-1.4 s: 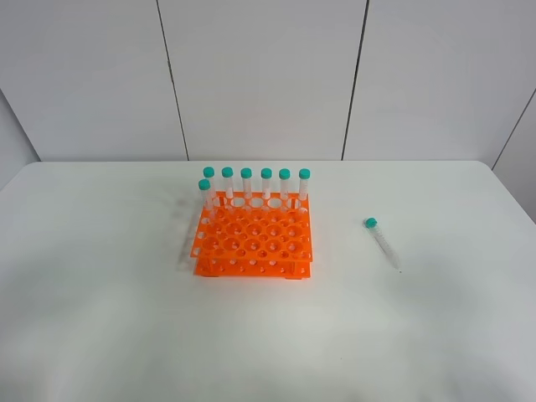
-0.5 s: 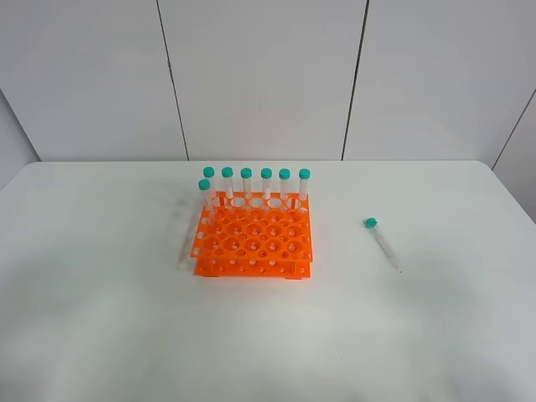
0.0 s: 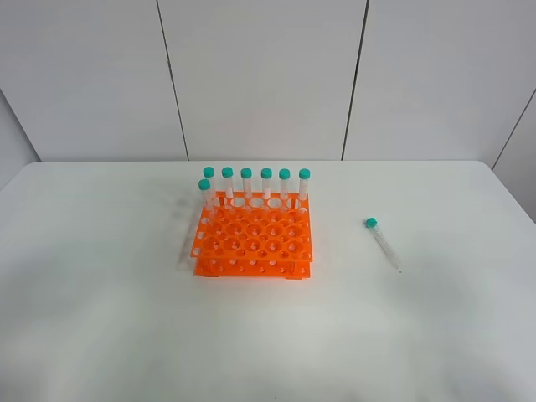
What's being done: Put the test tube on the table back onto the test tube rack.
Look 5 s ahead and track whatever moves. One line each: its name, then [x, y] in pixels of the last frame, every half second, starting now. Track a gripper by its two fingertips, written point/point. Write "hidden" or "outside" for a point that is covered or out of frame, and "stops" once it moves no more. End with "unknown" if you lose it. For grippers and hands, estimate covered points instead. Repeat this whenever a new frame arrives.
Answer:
right gripper: outside outside outside [406, 212]/[443, 213] [385, 242]/[423, 240] [381, 254]/[417, 249] [383, 254]/[416, 248] [379, 255]/[413, 250] [376, 255]/[410, 249] [376, 256]/[405, 250] [380, 257]/[400, 252]

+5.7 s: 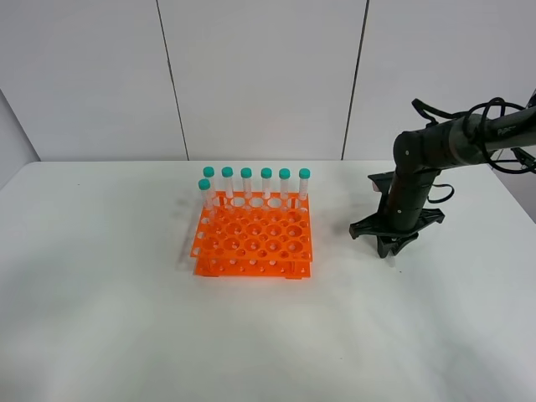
clear test tube with green cap: [384, 242] [368, 179] [335, 143] [288, 129] [272, 137] [275, 150] [275, 181] [279, 193] [283, 212] [284, 218] [285, 223]
right gripper: [383, 257]/[394, 255] [366, 195]/[376, 194] [335, 162]/[344, 161] [291, 150]/[302, 150] [272, 154]/[282, 150] [272, 171]/[283, 164] [269, 205]/[282, 196] [273, 218]/[286, 209] [277, 238]/[289, 229] [278, 242]/[291, 233] [281, 246]/[293, 235]

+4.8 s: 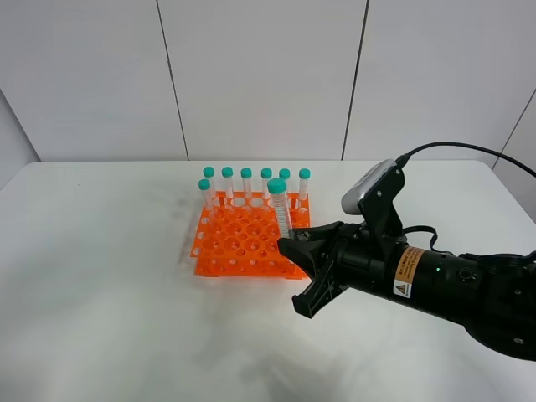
left gripper: outside outside outside outside [101, 261]/[76, 164] [192, 233]/[157, 154] [273, 213]/[232, 154] [301, 207]/[258, 161] [314, 205]/[270, 166] [316, 214]/[275, 179] [311, 207]/[281, 182]

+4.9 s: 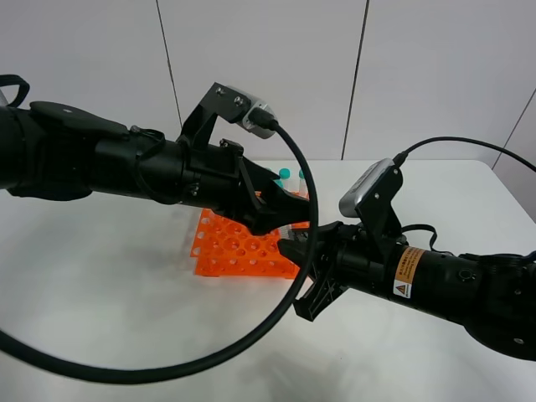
clear test tube with green cap: [286, 224] [284, 223] [284, 222] [284, 218] [284, 214] [282, 213] [283, 213] [284, 215] stops
left gripper: [313, 209]/[279, 180] [301, 199]/[290, 189] [302, 199]/[291, 189] [304, 194]/[293, 185] [306, 190]/[295, 182] [303, 188]/[292, 180] [305, 188]/[293, 181] [308, 189]/[295, 181] stops
right gripper: [281, 246]/[293, 235] [280, 246]/[292, 235] [279, 245]/[291, 234] [276, 244]/[290, 233] [264, 258]/[295, 226] [301, 270]/[333, 237] [381, 226]/[397, 214] [463, 169]/[471, 163] [498, 149]/[503, 141] outside outside

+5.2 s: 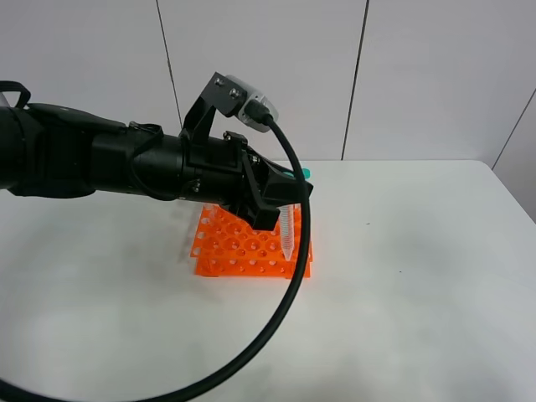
clear test tube with green cap: [287, 217] [287, 218] [287, 218] [287, 218] [287, 217] [283, 215] [274, 208] [269, 197] [264, 186] [255, 181] [243, 180]
left gripper: [312, 190]/[299, 183] [312, 191]/[300, 183] [312, 191]/[300, 183] [312, 191]/[300, 183] [312, 191]/[299, 183] [306, 191]/[295, 182] [296, 190]/[287, 177] [292, 185]/[283, 167] [288, 180]/[278, 158] [278, 177]/[268, 154] [264, 177]/[254, 155]

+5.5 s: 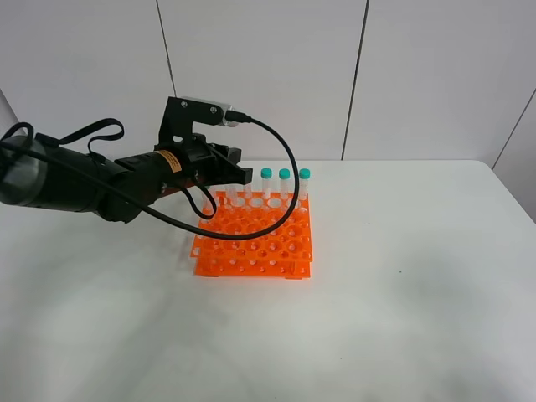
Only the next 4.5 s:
clear test tube with green cap: [232, 178] [233, 182] [225, 180] [223, 177] [225, 174] [225, 180] [226, 183] [225, 187] stops

